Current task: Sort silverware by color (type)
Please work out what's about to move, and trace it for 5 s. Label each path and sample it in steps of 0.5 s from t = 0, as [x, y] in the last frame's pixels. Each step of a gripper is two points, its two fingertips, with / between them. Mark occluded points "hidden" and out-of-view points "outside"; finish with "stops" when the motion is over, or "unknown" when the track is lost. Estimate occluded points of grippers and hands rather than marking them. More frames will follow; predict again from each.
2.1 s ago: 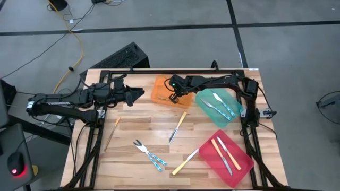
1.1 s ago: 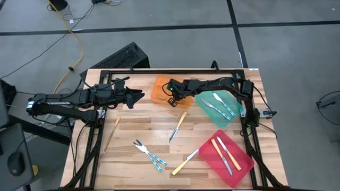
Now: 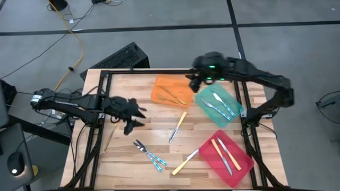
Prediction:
knife with blue patterned handle: [150, 154] [150, 154] [150, 154] [150, 154] [150, 154] [150, 154] [150, 154] [151, 153] [151, 151] [152, 140] [158, 126]
robot's left gripper: [146, 118]/[145, 125] [153, 138]/[151, 145] [162, 149]/[160, 156] [165, 155]/[162, 162] [162, 154]/[159, 160] [161, 154]/[157, 160] [161, 155]/[158, 160] [159, 155]/[159, 157] [160, 154]/[160, 155] [160, 143]/[160, 144] [168, 121]/[169, 122]
robot's right gripper: [185, 76]/[188, 71] [202, 88]/[204, 82] [203, 97]/[205, 91] [204, 99]/[206, 93] [205, 105]/[206, 99] [206, 107]/[207, 101] [206, 107]/[207, 101] [206, 107]/[207, 101] [207, 107]/[208, 102] [208, 112]/[209, 106] [209, 110]/[211, 103]

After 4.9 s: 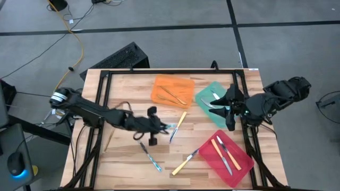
knife with blue patterned handle: [158, 128] [158, 119] [158, 109] [158, 103] [161, 106] [165, 107] [168, 106] [175, 96] [192, 82] [208, 85] [216, 100]
robot's left gripper: [167, 126]/[167, 127] [166, 102]/[166, 103] [161, 96]/[161, 97] [159, 94]/[159, 95] [161, 99]/[161, 100] [168, 100]/[167, 101] [171, 102]/[170, 102] [174, 94]/[172, 98] [169, 89]/[169, 95] [161, 91]/[160, 97] [152, 92]/[151, 98]
robot's right gripper: [209, 111]/[211, 104] [199, 108]/[202, 101] [175, 111]/[176, 103] [163, 113]/[163, 103] [161, 112]/[161, 102] [162, 113]/[162, 103] [163, 110]/[163, 109] [167, 100]/[167, 99] [189, 82]/[189, 82] [208, 84]/[209, 84] [211, 97]/[212, 97]

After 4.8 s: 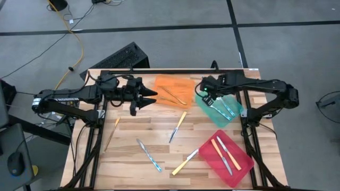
knife with blue patterned handle: [214, 95] [217, 103] [219, 105] stops
robot's left gripper: [157, 94]/[157, 99] [144, 88]/[143, 95] [140, 92]/[139, 99] [140, 90]/[139, 97] [142, 94]/[142, 101] [143, 100]/[143, 106] [154, 110]/[155, 116] [171, 115]/[174, 121] [176, 121]/[179, 125] [181, 119]/[185, 124] [178, 122]/[181, 126]
robot's right gripper: [212, 92]/[213, 91] [212, 101]/[213, 101] [216, 102]/[216, 102] [219, 106]/[220, 105] [217, 105]/[219, 104] [213, 103]/[216, 99] [199, 91]/[202, 87] [222, 71]/[226, 66] [228, 75]/[231, 70] [227, 80]/[230, 74] [228, 85]/[230, 79]

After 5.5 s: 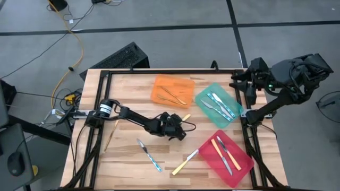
knife with cream handle: [178, 125] [181, 122] [184, 116] [188, 114] [188, 115] [189, 114] [189, 113] [189, 108] [203, 107] [215, 121] [221, 142]
robot's left gripper: [179, 125]/[179, 125] [182, 112]/[182, 113] [186, 108]/[187, 109] [187, 114]/[188, 115] [188, 116]/[188, 117] [189, 112]/[189, 113] [189, 112]/[190, 113] [187, 105]/[189, 109] [178, 105]/[182, 111] [164, 100]/[167, 105] [164, 100]/[167, 105]
robot's right gripper: [229, 86]/[231, 79] [233, 100]/[233, 92] [218, 116]/[219, 107] [201, 123]/[201, 112] [192, 123]/[190, 110] [188, 118]/[187, 105] [188, 113]/[188, 110] [186, 108]/[186, 106] [199, 100]/[199, 98] [216, 127]/[217, 125] [223, 150]/[224, 149]

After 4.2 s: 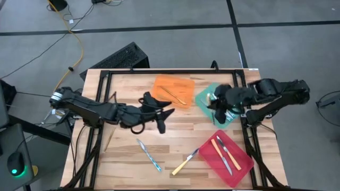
knife with cream handle: [211, 109] [217, 129] [223, 150] [225, 158] [223, 159] [223, 158] [219, 161] stops
robot's left gripper: [172, 103]/[175, 108] [163, 99]/[166, 104] [164, 100]/[167, 104] [165, 97]/[168, 102] [164, 97]/[168, 101] [166, 102]/[168, 106] [165, 105]/[167, 110] [148, 107]/[152, 111] [135, 120]/[139, 121] [124, 126]/[129, 127] [121, 128]/[123, 129]
robot's right gripper: [207, 107]/[207, 105] [221, 139]/[222, 138] [222, 153]/[223, 152] [222, 155]/[223, 154] [222, 154]/[223, 153] [220, 151]/[222, 149] [219, 154]/[223, 150] [219, 156]/[222, 152] stops

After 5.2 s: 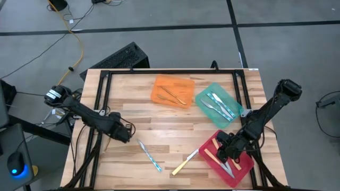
slim gold knife: [112, 134] [112, 134] hidden hidden hidden hidden [135, 145] [135, 144] [137, 144] [145, 142] [155, 138]
robot's left gripper: [118, 127]/[119, 127] [110, 130]/[110, 130] [139, 135]/[139, 135] [162, 131]/[162, 131] [153, 146]/[153, 148] [147, 141]/[144, 147] [142, 139]/[137, 144] [138, 140]/[133, 143] [137, 141]/[137, 142] [148, 142]/[148, 142] [159, 139]/[159, 139]
robot's right gripper: [216, 156]/[219, 151] [217, 157]/[220, 152] [216, 156]/[219, 151] [214, 153]/[217, 148] [214, 154]/[216, 150] [213, 154]/[216, 150] [212, 153]/[215, 149] [212, 152]/[215, 148] [210, 155]/[214, 152] [200, 160]/[201, 157] [194, 152]/[194, 150]

